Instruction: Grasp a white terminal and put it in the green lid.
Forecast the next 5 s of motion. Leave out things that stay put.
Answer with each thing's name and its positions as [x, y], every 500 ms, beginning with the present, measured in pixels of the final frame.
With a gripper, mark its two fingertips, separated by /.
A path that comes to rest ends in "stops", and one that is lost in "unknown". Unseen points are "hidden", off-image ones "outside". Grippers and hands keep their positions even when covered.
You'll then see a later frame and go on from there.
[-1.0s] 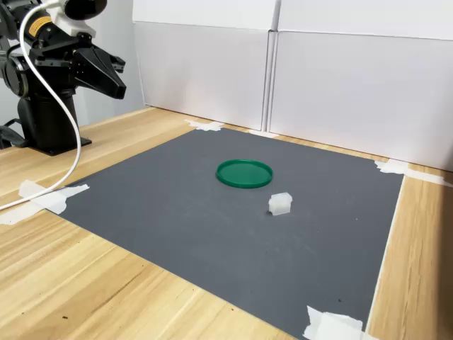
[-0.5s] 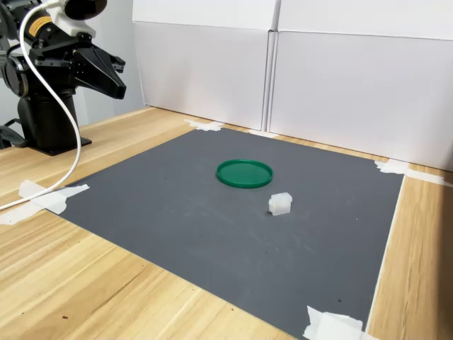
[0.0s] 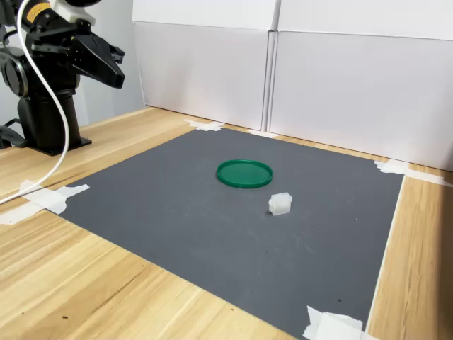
black robot gripper: [119, 84]/[122, 81] [143, 71]/[146, 68] [172, 68]/[173, 65] [206, 80]/[205, 77] [240, 77]/[238, 75] [251, 103]/[246, 100] [278, 110]/[254, 99] [294, 131]/[267, 113] [296, 158]/[268, 138] [296, 187]/[267, 165] [294, 208]/[267, 185]

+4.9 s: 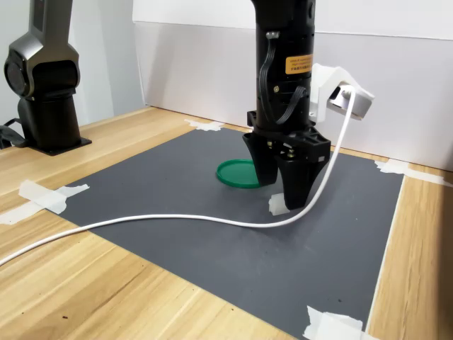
white terminal block: [280, 204] [280, 204] [279, 195] [277, 172] [257, 137] [242, 145] [241, 153] [240, 158] [238, 162] stops
black robot gripper: [295, 207]/[268, 183] [291, 214]/[266, 193] [286, 208]/[266, 192] [279, 182]/[271, 175] [259, 145]/[253, 141] [245, 153]/[238, 150] [244, 160]/[237, 157] outside outside outside outside

